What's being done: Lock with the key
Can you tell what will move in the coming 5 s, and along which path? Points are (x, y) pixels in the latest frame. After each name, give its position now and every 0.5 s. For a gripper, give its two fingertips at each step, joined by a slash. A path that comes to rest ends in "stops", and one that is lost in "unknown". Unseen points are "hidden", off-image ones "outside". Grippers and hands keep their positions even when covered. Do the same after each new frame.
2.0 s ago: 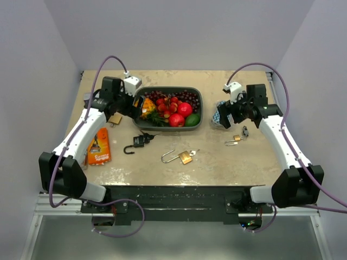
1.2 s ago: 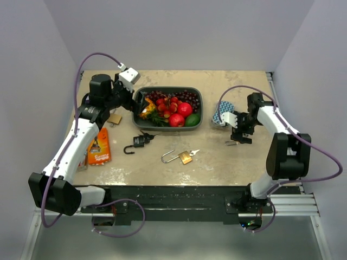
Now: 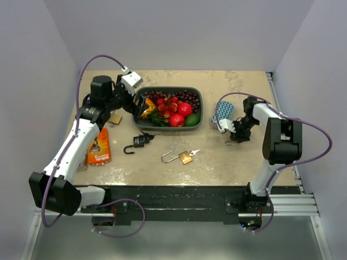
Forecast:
small brass padlock: (233, 140) (230, 139) (218, 137) (205, 139) (204, 141) (204, 141) (205, 140) (201, 136) (200, 135) (198, 135) (197, 136)
small key with dark charm: hidden (242, 141) (230, 143) (214, 145) (213, 148) (214, 151) (214, 152) (208, 146) (208, 148) stops
robot's left gripper: (134, 92)/(148, 106) (138, 95)/(150, 108) (173, 117)/(177, 128) (193, 130)/(192, 143) (200, 139)/(200, 144) (201, 137)/(201, 146) (202, 140)/(202, 141) (197, 137)/(197, 137) (196, 134)/(196, 134) stops
robot's right gripper: (239, 143)/(236, 135) (237, 143)/(237, 140) (221, 138)/(221, 134) (212, 143)/(213, 139) (212, 144)/(212, 140) (212, 144)/(212, 140) (211, 144)/(211, 140) (210, 146)/(212, 130) (208, 141)/(209, 128) (200, 143)/(200, 134) (199, 141)/(199, 139)

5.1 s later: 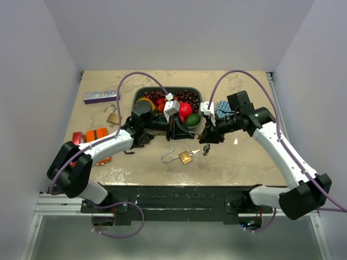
small brass padlock: (197, 136) (197, 136) (197, 134) (195, 130) (190, 123) (192, 124) (191, 125) (185, 118) (179, 116) (176, 115) (175, 116)
small key with dark charm: (206, 148) (206, 150) (205, 148) (201, 141) (195, 130) (198, 130) (202, 132) (212, 132) (251, 100) (254, 93) (252, 93)
robot's left gripper: (194, 136)/(194, 136) (194, 136)/(194, 137) (195, 135)/(195, 135) (193, 131)/(193, 131) (186, 123)/(186, 123) (189, 125)/(189, 125) (189, 126)/(189, 126) (181, 118)/(181, 118) (176, 117)/(176, 117) (172, 116)/(172, 116) (172, 117)/(172, 117)
robot's right gripper: (199, 141)/(199, 139) (199, 142)/(199, 140) (197, 140)/(197, 138) (194, 136)/(195, 133) (202, 130)/(203, 120) (202, 131)/(203, 121) (201, 130)/(201, 129) (213, 126)/(214, 126) (251, 98)/(251, 98) (257, 86)/(257, 86) (255, 88)/(257, 88)

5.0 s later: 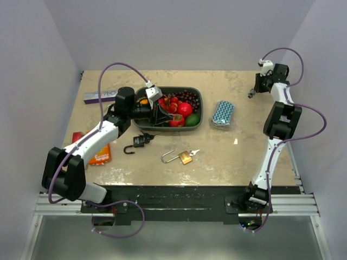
small brass padlock: (175, 116) (178, 111) (183, 113) (186, 113) (193, 106) (213, 89) hidden hidden (239, 94) stops
robot's left gripper: (172, 117)/(172, 117) (175, 112)/(175, 113) (179, 112)/(179, 113) (183, 114)/(183, 114) (183, 113)/(183, 113) (161, 95)/(169, 100) (134, 83)/(148, 88) (130, 90)/(145, 94) (130, 91)/(145, 95) (131, 92)/(145, 96) (159, 120)/(168, 134)
robot's right gripper: (254, 88)/(258, 88) (247, 86)/(261, 80) (195, 111)/(201, 93) (185, 119)/(186, 106) (184, 116)/(185, 110) (215, 93)/(219, 89) (233, 91)/(237, 91) (232, 96)/(237, 96) (234, 95)/(239, 95) (235, 94)/(244, 94) (237, 77)/(251, 74)

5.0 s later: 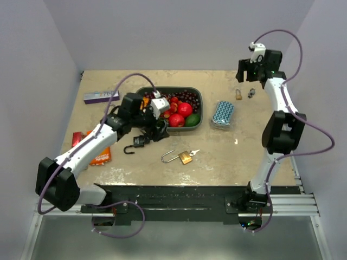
large long-shackle brass padlock: (178, 157) (178, 157) (178, 157) (179, 157) (180, 156) hidden hidden (188, 134) (190, 135) (189, 135) hidden
silver keys on ring: (194, 152) (194, 152) (194, 152) (194, 152) hidden hidden hidden (203, 138) (204, 140) stops
robot's left gripper: (159, 120)/(168, 134) (175, 145)/(182, 160) (180, 151)/(187, 166) (184, 150)/(189, 160) (185, 150)/(191, 161) (184, 151)/(187, 161) (190, 142)/(188, 153) (197, 129)/(197, 141) (197, 131)/(197, 144) stops
robot's right gripper: (237, 77)/(251, 74) (235, 85)/(253, 78) (232, 89)/(248, 82) (231, 92)/(247, 84) (231, 94)/(247, 86) (226, 105)/(239, 100) (218, 126)/(227, 124) (205, 140)/(210, 135) (203, 140)/(207, 133) (195, 139)/(198, 134) (192, 140)/(193, 139)

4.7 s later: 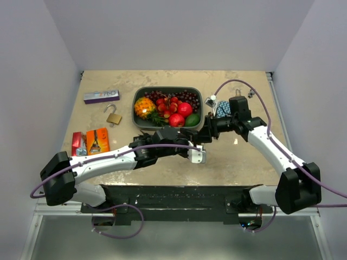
large long-shackle brass padlock: (189, 135) hidden (191, 132) (191, 128) (186, 136) (185, 138) (183, 137) (181, 136) (181, 135) (181, 137) (181, 138)
silver keys on ring: (203, 142) (204, 142) (208, 138) (207, 135) (201, 142) (202, 142) hidden hidden hidden hidden hidden
robot's left gripper: (198, 132)/(197, 145) (197, 132)/(197, 144) (181, 116)/(185, 137) (173, 122)/(176, 141) (176, 134)/(177, 141) (177, 141)/(176, 142) (177, 142)/(177, 143) (177, 143)/(177, 144) (179, 141)/(179, 142) (178, 144)/(178, 145) (176, 141)/(176, 142)
robot's right gripper: (192, 141)/(195, 137) (192, 140)/(192, 139) (195, 134)/(195, 134) (196, 132)/(196, 130) (190, 139)/(190, 137) (189, 139)/(189, 137) (187, 138)/(187, 136) (183, 138)/(184, 135) (181, 137)/(181, 134) (183, 139)/(183, 136) (195, 141)/(195, 129)

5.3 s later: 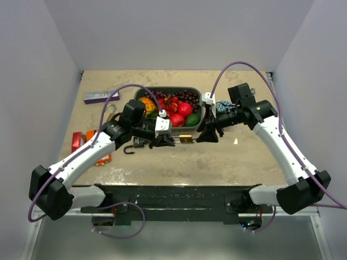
large long-shackle brass padlock: (181, 139) (181, 139) (180, 138) (177, 134) (175, 130) (176, 128) (177, 128) (185, 128) (197, 126) (199, 127) (200, 128)
silver keys on ring: (195, 140) (195, 141) (197, 142) (215, 131) (254, 114) (260, 111) (260, 111) (260, 113) hidden (260, 113) (260, 113)
robot's left gripper: (175, 143)/(175, 144) (175, 143)/(175, 144) (174, 143)/(174, 144) (168, 139)/(168, 140) (168, 133)/(169, 134) (168, 132)/(169, 132) (168, 131)/(169, 132) (178, 133)/(178, 134) (190, 131)/(191, 132) (194, 133)/(194, 134) (195, 134)/(195, 134)
robot's right gripper: (197, 140)/(197, 131) (195, 140)/(195, 136) (196, 138)/(196, 138) (212, 129)/(212, 129) (258, 113)/(258, 113) (263, 106)/(263, 106) (259, 109)/(261, 109) (253, 103)/(266, 100) (212, 126)/(220, 107) (202, 142)/(204, 122) (203, 136)/(205, 121)

